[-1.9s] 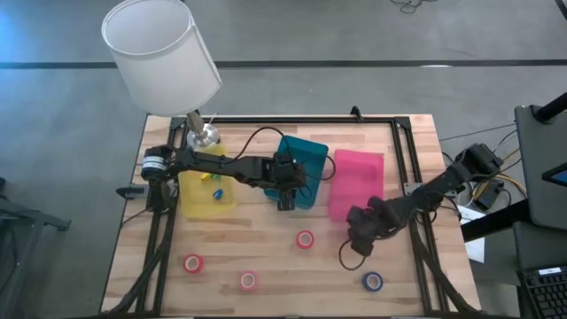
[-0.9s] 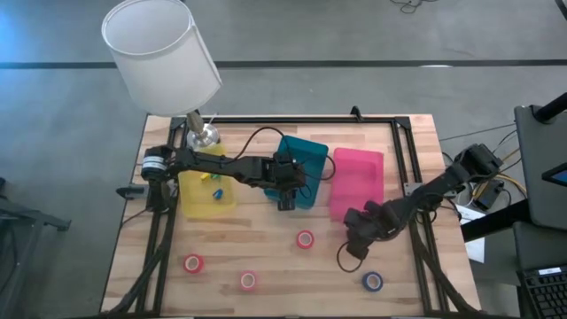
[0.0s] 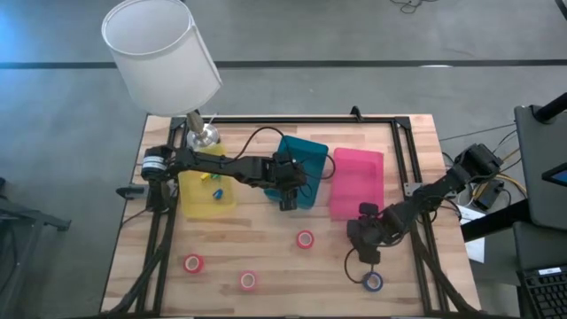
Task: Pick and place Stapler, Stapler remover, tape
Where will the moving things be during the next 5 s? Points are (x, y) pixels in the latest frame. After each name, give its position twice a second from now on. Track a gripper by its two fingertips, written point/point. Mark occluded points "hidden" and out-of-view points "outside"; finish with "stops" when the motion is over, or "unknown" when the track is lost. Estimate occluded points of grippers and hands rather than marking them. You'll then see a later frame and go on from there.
robot's left gripper: (295, 177)/(296, 188) (295, 177)/(297, 188) (295, 177)/(297, 188) (292, 181)/(293, 191) (276, 176)/(277, 185) (243, 168)/(247, 176) (241, 170)/(245, 178) (242, 170)/(246, 178) (242, 170)/(246, 178) (240, 174)/(244, 182) (243, 185)/(246, 193)
robot's right gripper: (357, 242)/(357, 232) (361, 245)/(360, 235) (360, 243)/(359, 234) (356, 240)/(355, 235) (319, 222)/(320, 217) (300, 169)/(303, 164) (297, 169)/(300, 165) (300, 173)/(304, 167) (296, 176)/(300, 169) (300, 220)/(304, 212) (305, 239)/(310, 232)

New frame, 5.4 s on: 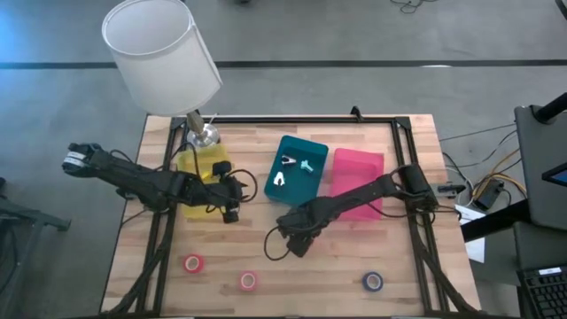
robot's right gripper: (305, 239)/(310, 233) (305, 239)/(309, 232) (306, 238)/(310, 232) (307, 237)/(309, 233) (314, 224)/(316, 222) (337, 188)/(339, 186) (353, 177)/(355, 175) (350, 168)/(355, 163) (345, 165)/(350, 160) (337, 160)/(342, 155) (332, 154)/(337, 150)

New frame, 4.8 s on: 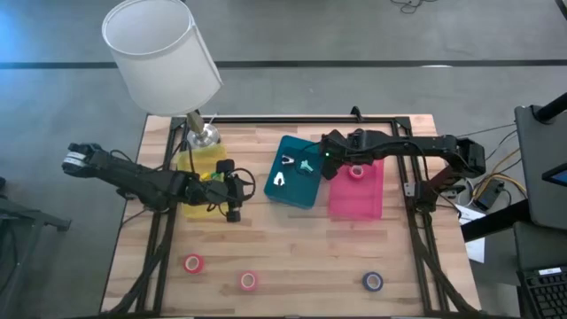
red tape roll: (193, 263) (193, 263) (193, 263) (193, 263) (200, 260) (225, 243) (255, 192) (276, 171) (283, 171) stops
robot's left gripper: (252, 183)/(253, 192) (238, 220)/(235, 228) (204, 245)/(200, 253) (195, 252)/(193, 260) (199, 254)/(197, 261) (221, 247)/(220, 249) (253, 182)/(254, 186) (270, 161)/(272, 163) (280, 164)/(282, 166) stops
robot's right gripper: (333, 156)/(339, 151) (326, 151)/(331, 147) (325, 159)/(330, 155) (322, 160)/(326, 156) (322, 162)/(326, 157) (312, 177)/(316, 170) (299, 198)/(301, 191) (285, 176)/(288, 169) (288, 174)/(291, 167) stops

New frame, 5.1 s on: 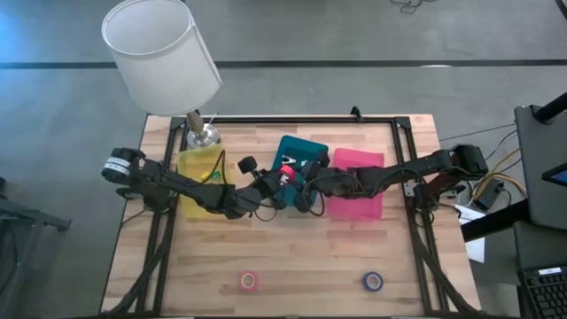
red tape roll: (286, 174) (288, 174) (313, 173) hidden hidden hidden hidden hidden (337, 183) stops
robot's left gripper: (281, 167)/(283, 170) (281, 167)/(284, 172) (279, 169)/(284, 177) (280, 169)/(284, 177) (280, 169)/(284, 177) (281, 170)/(285, 178) (281, 171)/(285, 179) (281, 172)/(284, 180) (291, 198)/(292, 207) (269, 236)/(265, 243) (251, 268)/(245, 275)
robot's right gripper: (287, 177)/(292, 168) (288, 178)/(291, 172) (302, 176)/(305, 170) (352, 183)/(357, 179) (336, 199)/(339, 193) (340, 189)/(346, 182) (341, 185)/(347, 177) (335, 195)/(341, 186) (338, 223)/(342, 213) stops

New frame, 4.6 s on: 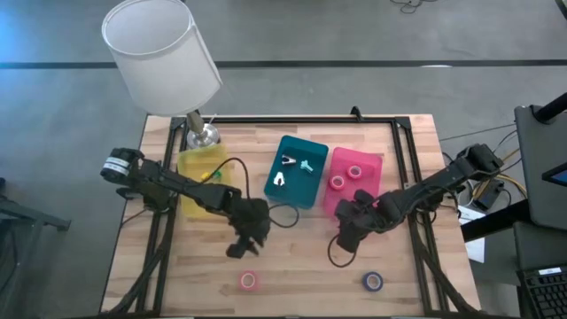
pink tape roll: (248, 281) (248, 281) (248, 281) (247, 282) (246, 283) (253, 272) (266, 231) (279, 202) (292, 191) (295, 186) (297, 183)
robot's left gripper: (263, 246)/(259, 253) (253, 268)/(247, 275) (254, 267)/(251, 275) (256, 267)/(255, 276) (251, 269)/(249, 278) (255, 267)/(255, 268) (268, 230)/(267, 233) (285, 186)/(285, 188) (292, 181)/(292, 184) (290, 178)/(290, 181) (292, 175)/(293, 178)
robot's right gripper: (339, 227)/(343, 217) (339, 228)/(342, 216) (341, 228)/(339, 216) (330, 227)/(325, 216) (330, 227)/(326, 215) (328, 228)/(324, 216) (316, 230)/(313, 217) (302, 197)/(307, 186) (299, 192)/(306, 184) (300, 189)/(306, 181) (296, 187)/(302, 178)

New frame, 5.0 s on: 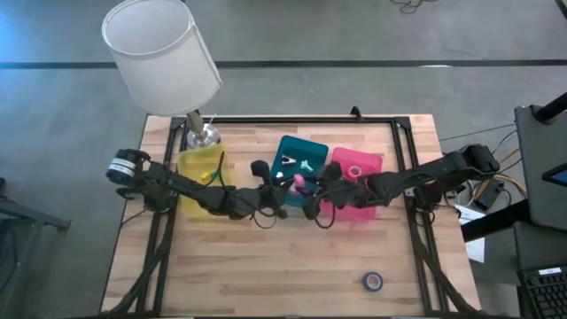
pink tape roll: (297, 183) (298, 180) (300, 180) hidden hidden (339, 204) (340, 207) (341, 207) (342, 203) stops
robot's right gripper: (296, 187)/(302, 178) (296, 183)/(302, 176) (299, 180)/(303, 175) (311, 181)/(314, 175) (340, 205)/(344, 200) (334, 211)/(337, 206) (340, 212)/(344, 207) (343, 210)/(346, 205) (342, 201)/(345, 196) (345, 193)/(348, 188) (340, 199)/(342, 193)

